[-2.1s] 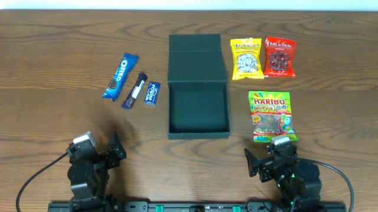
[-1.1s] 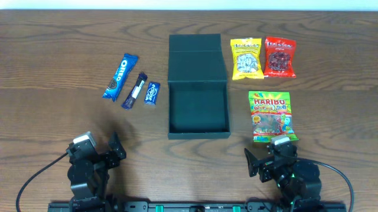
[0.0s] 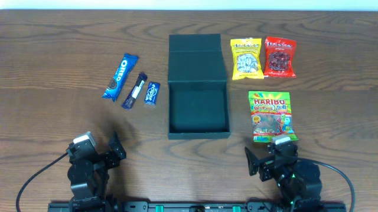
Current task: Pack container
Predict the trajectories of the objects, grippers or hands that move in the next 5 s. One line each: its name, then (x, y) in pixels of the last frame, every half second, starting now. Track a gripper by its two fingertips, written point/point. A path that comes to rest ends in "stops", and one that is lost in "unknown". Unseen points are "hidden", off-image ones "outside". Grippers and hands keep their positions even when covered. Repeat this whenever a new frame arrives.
green Haribo candy bag: (272, 117) (272, 117) (272, 117) (272, 117) (272, 117) (272, 114) (272, 112) (271, 116) (270, 111) (254, 93) (220, 84)
right gripper: (246, 148)/(270, 144) (244, 138)/(265, 137) (247, 126)/(268, 126) (251, 113)/(277, 114) (251, 111)/(275, 111) (256, 108)/(274, 109) (262, 105)/(272, 106) (261, 108)/(270, 109) (262, 105)/(271, 106) (249, 93)/(258, 94) (218, 89)/(227, 87)

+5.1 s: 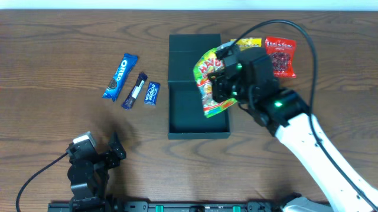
green Haribo candy bag: (216, 82) (205, 98) (206, 109) (205, 109) stops
left gripper: (90, 140)/(115, 132) (90, 140)/(115, 132) (90, 140)/(115, 132) (90, 140)/(115, 132) (90, 140)/(115, 132) (90, 140)/(115, 132) (89, 139)/(115, 130) (87, 127)/(113, 119) (84, 112)/(111, 106) (86, 96)/(113, 92) (93, 80)/(119, 79)
right gripper: (214, 88)/(223, 86) (198, 95)/(207, 94) (196, 101)/(205, 100) (200, 103)/(215, 103) (204, 106)/(225, 105) (220, 123)/(246, 122) (225, 134)/(254, 132) (227, 133)/(257, 131) (230, 129)/(259, 129) (231, 127)/(261, 127) (232, 126)/(262, 126)

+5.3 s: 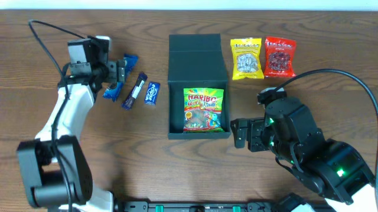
blue Oreo pack: (120, 77) (120, 77) (120, 77) (120, 77) (119, 77) (116, 76) (114, 69) (120, 56) (158, 76) (173, 89) (181, 102)
left gripper: (96, 71)/(122, 71) (100, 73)/(126, 74) (102, 72)/(127, 73) (105, 77)/(128, 78) (109, 80)/(126, 80) (111, 80)/(120, 80) (110, 74)/(119, 75) (116, 66)/(126, 67) (152, 83)/(162, 86) (167, 95)/(177, 99) (177, 107)/(187, 110)
right gripper: (233, 126)/(262, 126) (234, 125)/(264, 125) (236, 124)/(265, 124) (237, 123)/(266, 123) (236, 123)/(266, 123) (236, 121)/(265, 122) (243, 118)/(273, 120) (262, 112)/(295, 117) (265, 113)/(298, 118) stops

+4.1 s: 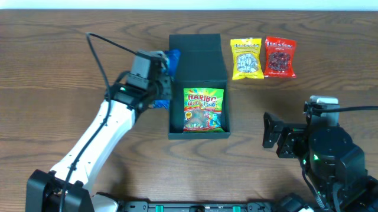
blue Oreo pack: (166, 79) (174, 92) (181, 103) (182, 107) (182, 107) (182, 107) (182, 109) hidden hidden hidden (179, 110)
left gripper: (159, 87)/(169, 90) (169, 98)/(179, 101) (177, 107)/(188, 111) (178, 110)/(189, 113) (178, 109)/(190, 112) (177, 104)/(194, 109) (178, 114)/(191, 118) (178, 120)/(188, 123) (178, 120)/(188, 123) (175, 108)/(186, 112) (170, 98)/(184, 102)
right gripper: (265, 113)/(299, 118) (265, 113)/(299, 118) (265, 113)/(299, 118) (265, 113)/(299, 118) (265, 113)/(299, 118) (265, 112)/(299, 117) (265, 112)/(299, 117) (265, 112)/(299, 117) (264, 111)/(298, 116) (253, 95)/(285, 99) (246, 80)/(276, 83)

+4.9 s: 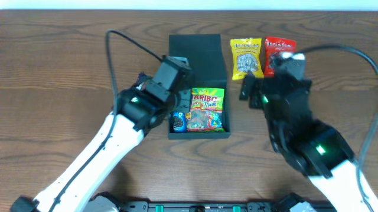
red Hacks candy bag: (280, 57) (280, 57) (280, 57) (280, 57) (280, 57) (281, 53) (279, 47) (276, 42) (268, 42) (238, 65) (208, 88)
left gripper: (172, 98)/(185, 103) (165, 96)/(178, 99) (157, 93)/(170, 95) (148, 90)/(177, 91) (146, 90)/(178, 92) (146, 90)/(178, 92) (129, 91)/(162, 91) (111, 91)/(146, 89) (97, 91)/(133, 88) stops
right gripper: (243, 82)/(274, 85) (259, 70)/(286, 74) (274, 57)/(298, 62) (271, 58)/(292, 62) (270, 62)/(286, 64) (275, 58)/(283, 61) (274, 55)/(283, 57) (273, 51)/(282, 54) (266, 52)/(275, 54) (237, 70)/(244, 69) (208, 89)/(213, 85)

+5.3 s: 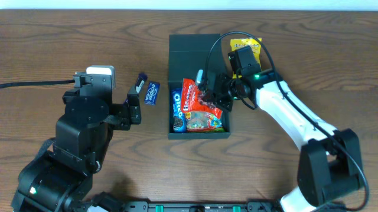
left gripper: (97, 91)/(133, 88) (97, 91)/(133, 88) (97, 91)/(133, 88) (98, 92)/(133, 89) (98, 93)/(133, 89) (98, 93)/(133, 90) (100, 97)/(135, 95) (103, 98)/(138, 97) stops
right gripper: (201, 99)/(205, 94) (203, 101)/(207, 95) (204, 101)/(208, 95) (208, 97)/(215, 89) (212, 93)/(223, 82) (214, 69)/(233, 60) (223, 52)/(246, 46) (231, 51)/(255, 48) (237, 57)/(258, 56) (241, 62)/(257, 62) (245, 61)/(253, 61)

